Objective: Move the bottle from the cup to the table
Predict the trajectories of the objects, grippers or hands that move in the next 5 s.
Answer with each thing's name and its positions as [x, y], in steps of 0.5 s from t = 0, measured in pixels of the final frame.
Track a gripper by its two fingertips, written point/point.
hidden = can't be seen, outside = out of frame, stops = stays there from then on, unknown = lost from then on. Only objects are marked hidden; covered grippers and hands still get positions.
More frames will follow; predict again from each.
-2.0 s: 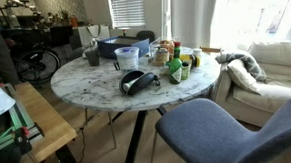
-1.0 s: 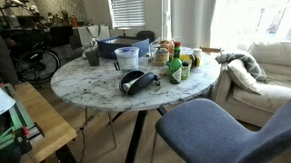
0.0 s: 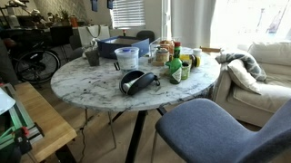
clear plastic bottle with blue cap: [127, 62] [127, 62] [127, 62] [127, 62] [127, 62] [127, 62] [127, 62] [127, 60] [128, 57] [118, 44] [106, 28]
gripper: [110, 9]/[95, 12] [114, 20]/[103, 20] [116, 21]/[105, 21] [125, 32]/[115, 31] [132, 38]/[122, 37] [132, 46]/[124, 44] [131, 51]/[124, 49] [129, 53]/[125, 52] [129, 49]/[125, 48] [123, 17]/[118, 18] [108, 7]/[102, 7]

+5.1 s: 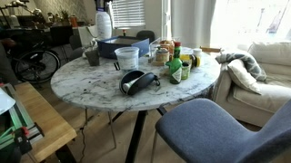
clear plastic bottle with blue cap: [103, 24] [111, 34] [120, 44] [125, 50] [128, 51] [133, 52] [133, 53] [134, 53] [137, 52] [138, 53] [137, 55]
gripper: [106, 12]/[99, 11] [109, 12]/[103, 12] [122, 30]/[115, 31] [127, 38]/[120, 39] [129, 41]/[122, 41] [136, 41]/[130, 42] [137, 43]/[131, 44] [136, 43]/[130, 43] [139, 41]/[133, 41] stops

